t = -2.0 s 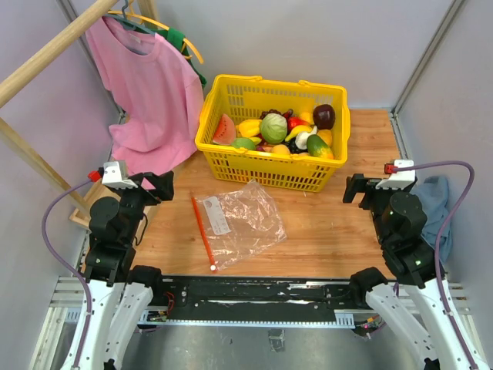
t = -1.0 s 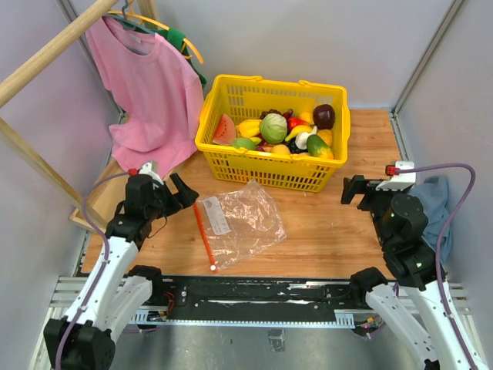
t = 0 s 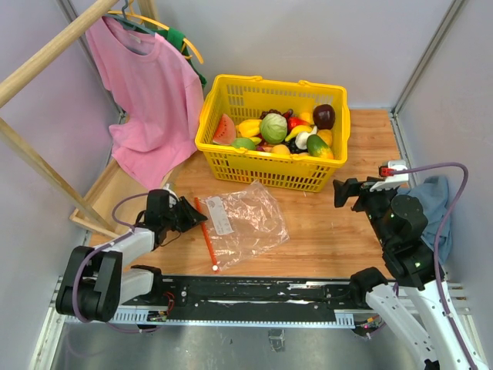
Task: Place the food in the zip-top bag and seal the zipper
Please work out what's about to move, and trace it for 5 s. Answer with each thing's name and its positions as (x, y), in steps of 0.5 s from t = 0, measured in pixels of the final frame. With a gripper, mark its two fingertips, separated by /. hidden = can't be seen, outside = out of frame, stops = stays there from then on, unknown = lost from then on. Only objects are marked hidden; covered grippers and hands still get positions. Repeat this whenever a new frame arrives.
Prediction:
clear zip-top bag with orange zipper: (241, 225) (243, 221) (234, 214) (237, 214) (243, 214) (242, 213) (240, 211) (241, 212) (244, 214) stops
robot's left gripper: (203, 221)/(207, 218) (206, 211)/(206, 211) (201, 198)/(201, 198) (208, 196)/(208, 196) (215, 195)/(216, 195) (215, 192)/(215, 192) (215, 192)/(215, 192) (217, 194)/(218, 194) (218, 195)/(218, 195) (213, 199)/(216, 194) (210, 200)/(215, 193)
robot's right gripper: (335, 180)/(366, 177) (307, 187)/(333, 177) (256, 210)/(274, 189) (226, 224)/(240, 201) (219, 224)/(231, 205) (231, 221)/(240, 208) (229, 225)/(236, 213) (221, 220)/(231, 207) (222, 215)/(231, 204) (230, 211)/(231, 210) (231, 211)/(232, 211)

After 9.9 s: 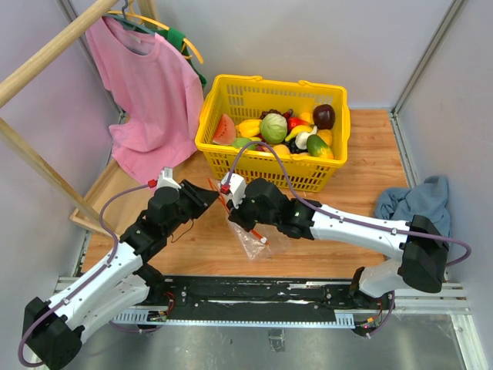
clear zip-top bag with orange zipper: (252, 221) (253, 223) (252, 218) (252, 217) (251, 214) (248, 212) (241, 209) (233, 207) (217, 207) (230, 207) (225, 207)
robot's left gripper: (215, 196)/(218, 192) (223, 197)/(225, 195) (222, 196)/(222, 196) (222, 189)/(222, 188) (229, 190)/(229, 190) (225, 191)/(225, 191) (225, 192)/(226, 192) (207, 185)/(207, 185) (193, 186)/(195, 185) (209, 196)/(219, 194) (216, 201)/(223, 199)
robot's right gripper: (229, 218)/(229, 218) (229, 217)/(229, 216) (229, 218)/(230, 216) (227, 214)/(237, 201) (228, 201)/(242, 188) (233, 200)/(246, 188) (231, 206)/(240, 198) (239, 199)/(239, 199) (211, 206)/(211, 206) (225, 202)/(225, 202) (225, 200)/(226, 200)

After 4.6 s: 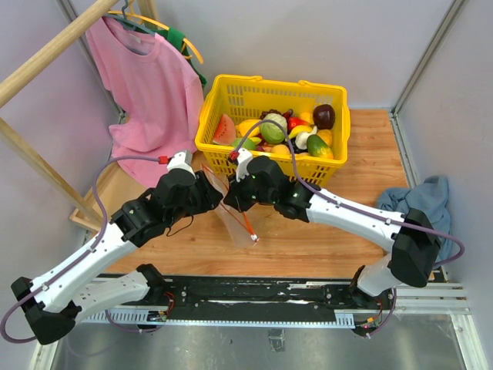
clear zip-top bag with orange zipper: (233, 207) (222, 207) (211, 206) (211, 213) (217, 214) (222, 212) (221, 209) (221, 215) (220, 213) stops
robot's left gripper: (211, 197)/(222, 194) (217, 201)/(220, 200) (196, 195)/(196, 195) (202, 198)/(202, 198) (210, 198)/(211, 198) (211, 197)/(211, 197) (210, 192)/(210, 192) (216, 198)/(216, 198) (218, 195)/(218, 195) (219, 193)/(220, 193) (222, 194)/(222, 194)
robot's right gripper: (224, 201)/(224, 201) (226, 200)/(226, 200) (218, 202)/(218, 202) (218, 206)/(218, 205) (233, 203)/(233, 203) (250, 200)/(250, 200) (251, 200)/(251, 199) (243, 201)/(250, 195) (256, 172)/(270, 160) (296, 140)/(315, 133) (305, 155)/(327, 147)

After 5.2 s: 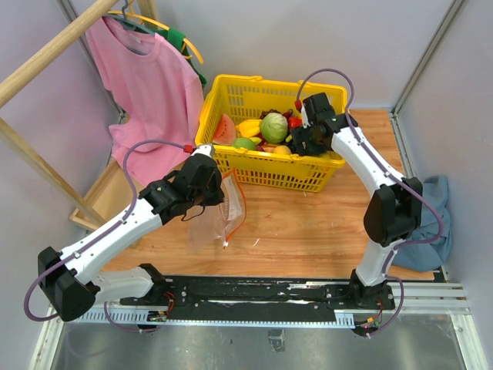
clear zip-top bag with orange zipper: (218, 210) (218, 211) (221, 208) (229, 207) (237, 205) (239, 205) (240, 204) (236, 205) (231, 205) (229, 201) (227, 198)
green and orange mango: (320, 150) (319, 150) (323, 146) (299, 146) (268, 155) (246, 176) (241, 186) (233, 201) (223, 216) (221, 210) (220, 206)
robot's left gripper: (223, 194)/(223, 194) (223, 194)/(224, 194) (225, 192)/(225, 192) (232, 193)/(232, 193) (233, 189)/(233, 189) (233, 188)/(233, 188) (231, 190)/(231, 190) (230, 189)/(231, 189) (227, 188)/(227, 187) (219, 188)/(219, 188) (203, 185)/(203, 185)
robot's right gripper: (305, 157)/(326, 149) (309, 157)/(324, 151) (312, 142)/(330, 136) (304, 130)/(322, 127) (257, 152)/(271, 144) (235, 176)/(247, 167) (231, 187)/(243, 177) (229, 193)/(244, 179) (239, 185)/(254, 173) (246, 193)/(248, 192) (253, 174)/(253, 174)

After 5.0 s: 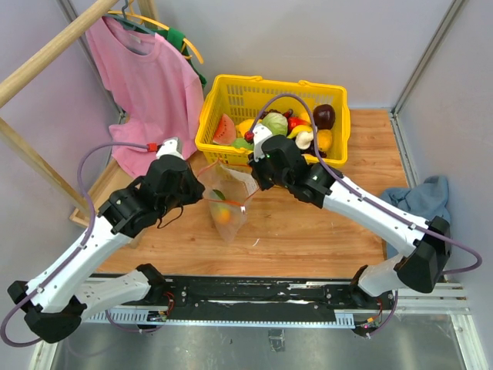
green cabbage: (273, 128) (273, 128) (273, 128) (273, 128) (273, 128) (273, 128) (275, 127) (286, 116) (260, 146) (242, 179) (239, 191)
robot's left gripper: (203, 186)/(203, 186) (198, 188)/(198, 188) (208, 189)/(208, 189) (210, 187)/(210, 187) (212, 186)/(212, 186) (214, 185)/(214, 185) (216, 184)/(216, 184) (217, 183)/(217, 183) stops
robot's right gripper: (253, 174)/(253, 174) (251, 175)/(252, 174) (244, 176)/(253, 167) (272, 142)/(290, 132) (267, 130)/(290, 123) (268, 123)/(284, 119) (275, 121)/(279, 120) (286, 111)/(291, 110) (263, 138)/(268, 136) (240, 176)/(243, 173) (240, 186)/(244, 183)

